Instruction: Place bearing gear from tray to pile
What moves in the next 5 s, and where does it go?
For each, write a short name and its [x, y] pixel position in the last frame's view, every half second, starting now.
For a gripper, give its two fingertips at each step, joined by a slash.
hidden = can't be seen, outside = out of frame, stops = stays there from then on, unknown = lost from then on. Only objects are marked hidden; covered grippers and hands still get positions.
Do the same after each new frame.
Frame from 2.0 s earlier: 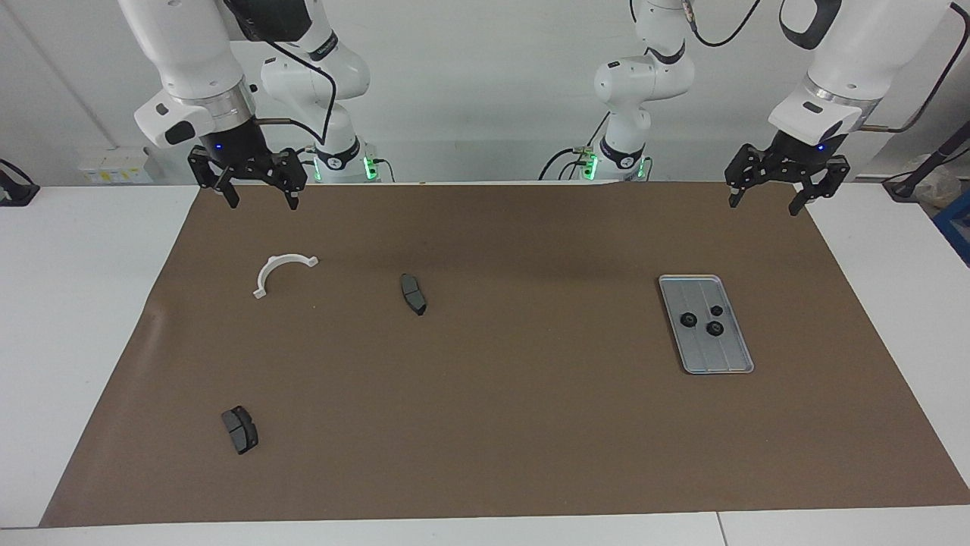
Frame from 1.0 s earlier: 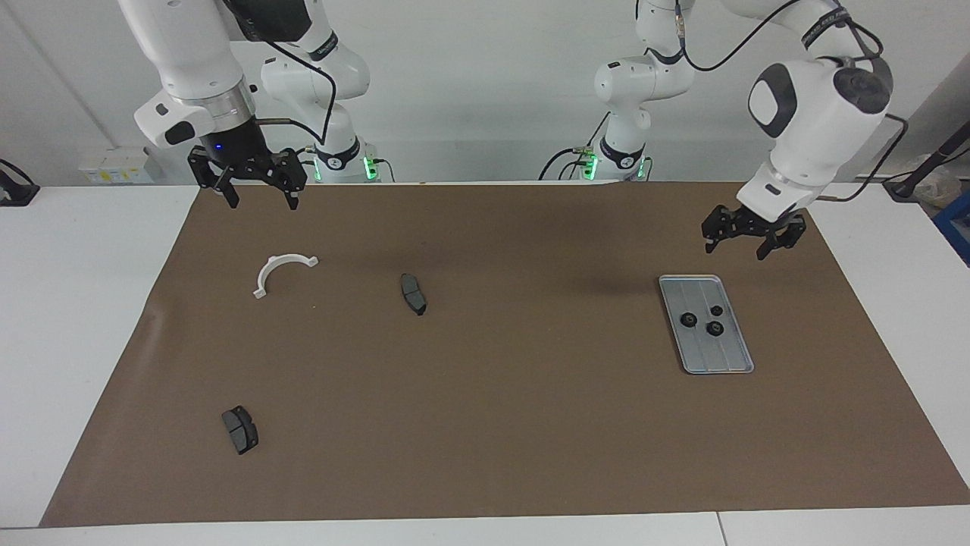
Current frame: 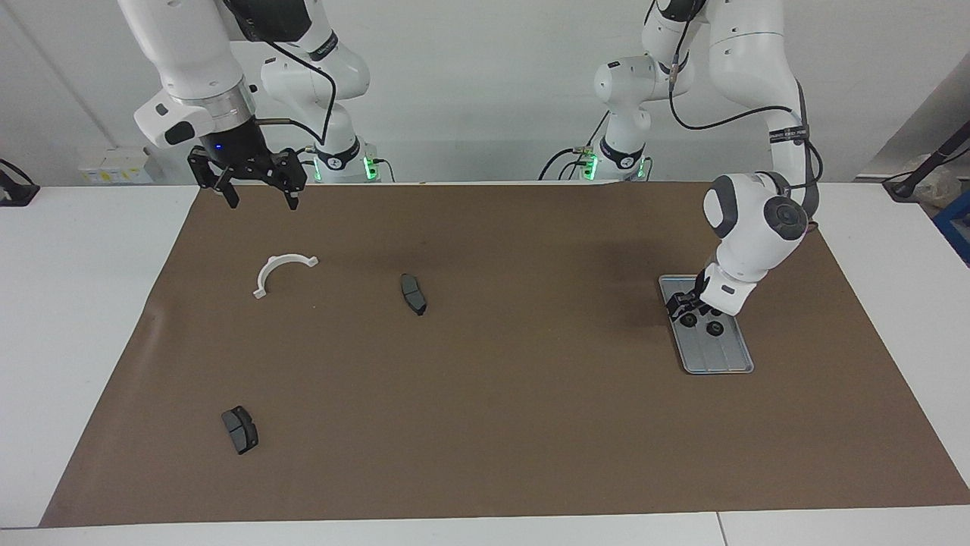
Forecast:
black bearing gear: [688, 320] [688, 320] [688, 320] [688, 320] [684, 324] [660, 336] [550, 315] [517, 310] stops
robot's left gripper: [674, 319]/[703, 313] [675, 322]/[696, 312] [685, 330]/[703, 320] [686, 331]/[699, 322] [687, 330]/[697, 324] [669, 340]/[680, 333] [548, 319]/[561, 315] [504, 314]/[523, 310] [532, 333]/[565, 325] [661, 347]/[698, 345] [703, 330]/[736, 338]
robot's right gripper: [237, 203]/[292, 205] [237, 203]/[292, 205] [237, 203]/[292, 205] [237, 203]/[292, 205] [237, 203]/[292, 205] [237, 204]/[292, 206] [240, 210]/[294, 212] [242, 213]/[297, 215] [279, 230]/[332, 229] [374, 258]/[422, 256] [461, 295]/[504, 298]

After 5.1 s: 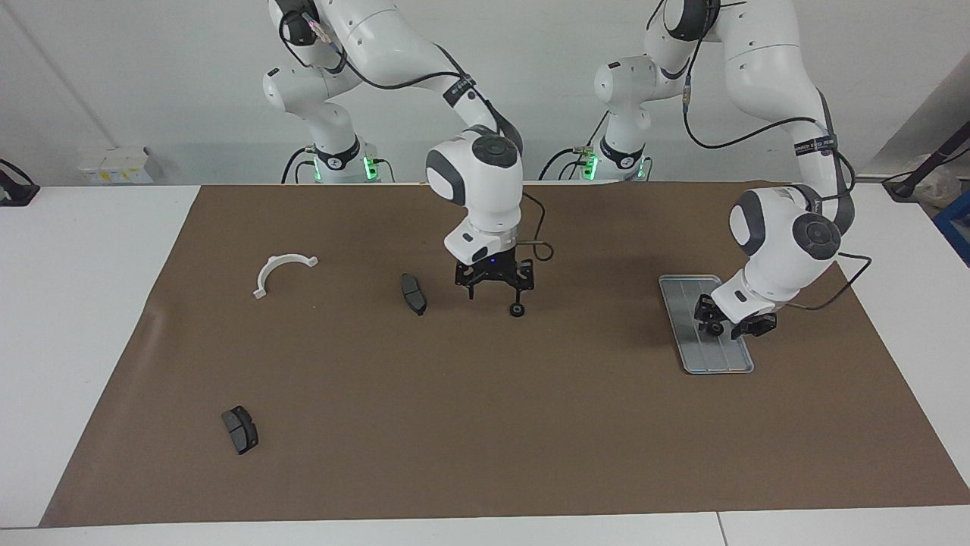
black bearing gear: [517, 309] [517, 309] [517, 309] [517, 309] [515, 308] [478, 315] [400, 325] [332, 342] [296, 349] stops
black bearing gear: [714, 328] [714, 328] [714, 328] [712, 331] [721, 341] [656, 332] [559, 315] [536, 315] stops
robot's left gripper: [703, 328]/[734, 336] [704, 320]/[730, 328] [705, 322]/[722, 327] [709, 325]/[723, 329] [714, 335]/[730, 338] [649, 332]/[664, 332] [542, 308]/[555, 305] [522, 309]/[548, 305] [549, 324]/[583, 317] [653, 326]/[690, 324] [704, 311]/[740, 315]
robot's right gripper: [474, 298]/[517, 301] [490, 313]/[530, 319] [495, 310]/[533, 314] [501, 310]/[530, 313] [508, 310]/[522, 311] [477, 318]/[492, 320] [393, 323]/[408, 324] [318, 343]/[334, 343] [283, 349]/[299, 350] [280, 347]/[316, 349] [358, 333]/[399, 337]

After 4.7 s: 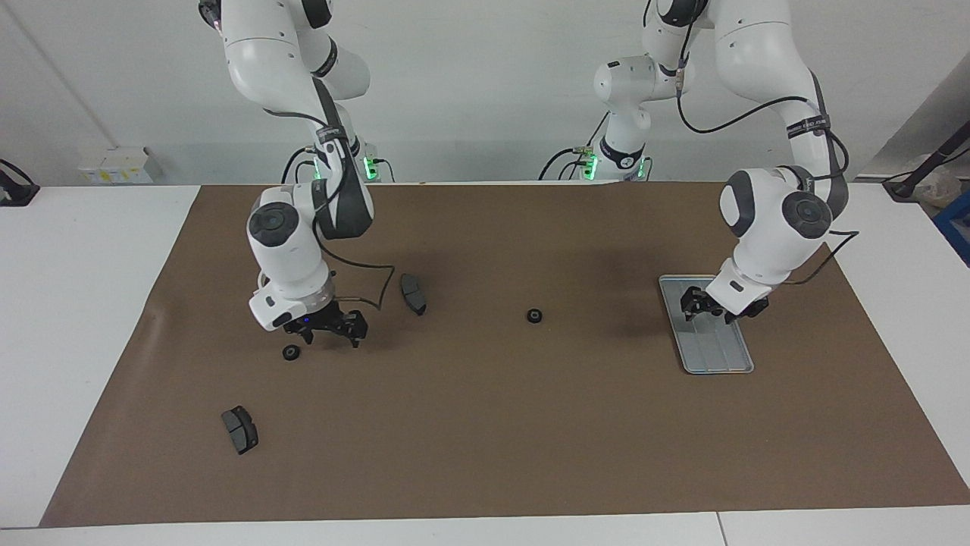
black bearing gear: [533, 315] [533, 315] [533, 315] [533, 315] [533, 315] [528, 318] [493, 323] [426, 319] [361, 316] [348, 317] [344, 317]
small black bearing gear: [715, 311] [715, 311] [715, 311] [715, 311] [715, 311] [715, 315] [673, 321] [590, 317] [524, 307] stops
robot's left gripper: [691, 319]/[727, 321] [700, 310]/[733, 315] [703, 307]/[731, 311] [705, 307]/[727, 310] [710, 309]/[721, 311] [712, 312]/[722, 314] [687, 324]/[698, 325] [584, 318]/[594, 317] [518, 306]/[528, 305] [506, 306]/[541, 303] [628, 289]/[674, 280]
robot's right gripper: [312, 341]/[355, 344] [408, 324]/[451, 326] [491, 319]/[532, 321] [509, 312]/[549, 313] [516, 313]/[547, 313] [521, 317]/[536, 317] [499, 328]/[514, 329] [410, 315]/[426, 316] [351, 316]/[367, 316] [332, 314]/[359, 314] [381, 305]/[423, 307]

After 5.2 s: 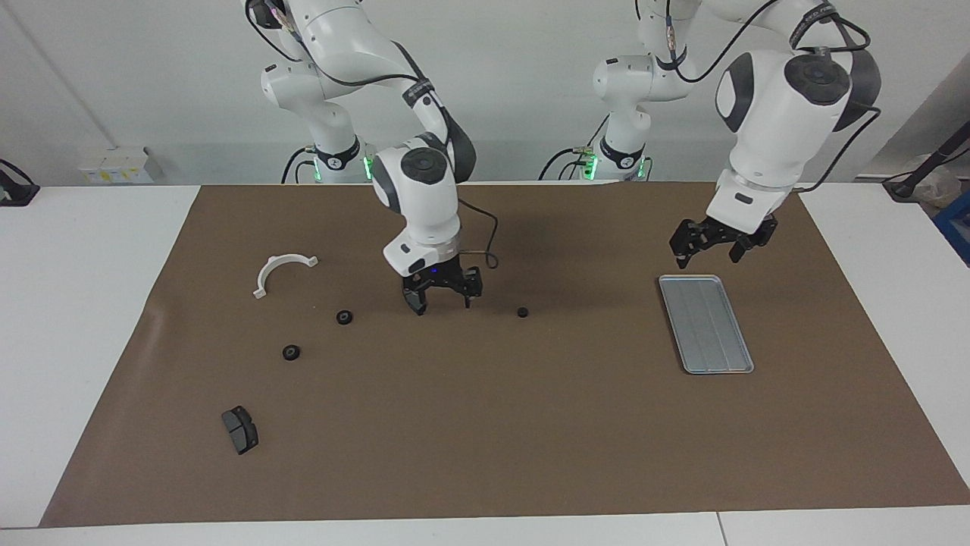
small black bearing gear: [523, 312] [523, 312] [523, 312] [523, 312] [521, 314] [506, 326] [429, 357] [355, 380] [331, 388] stops
robot's left gripper: [684, 264]/[733, 258] [718, 225]/[767, 218] [720, 226]/[769, 219] [719, 228]/[768, 221] [719, 229]/[769, 222] [720, 229]/[769, 222] [721, 231]/[771, 224] [718, 235]/[767, 229] stops
robot's right gripper: [425, 301]/[467, 305] [487, 312]/[527, 320] [503, 309]/[541, 315] [512, 314]/[533, 317] [516, 315]/[529, 317] [504, 327]/[514, 329] [427, 360]/[438, 362] [344, 383]/[355, 385] [315, 383]/[349, 386] [277, 356]/[327, 358] [244, 286]/[300, 287]

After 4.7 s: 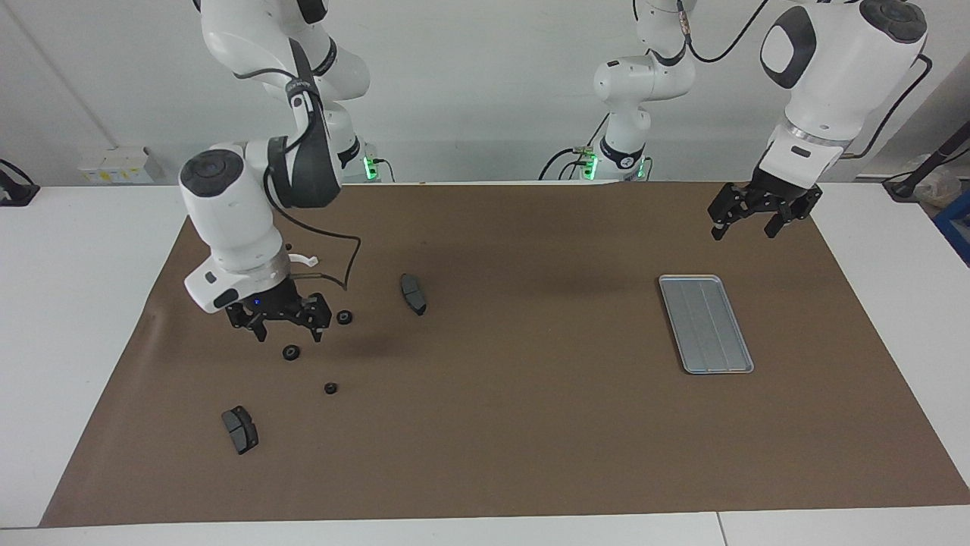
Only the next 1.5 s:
robot's right gripper: [264, 336]/[315, 336] [234, 266]/[293, 267] [230, 224]/[289, 226] [235, 199]/[291, 202]

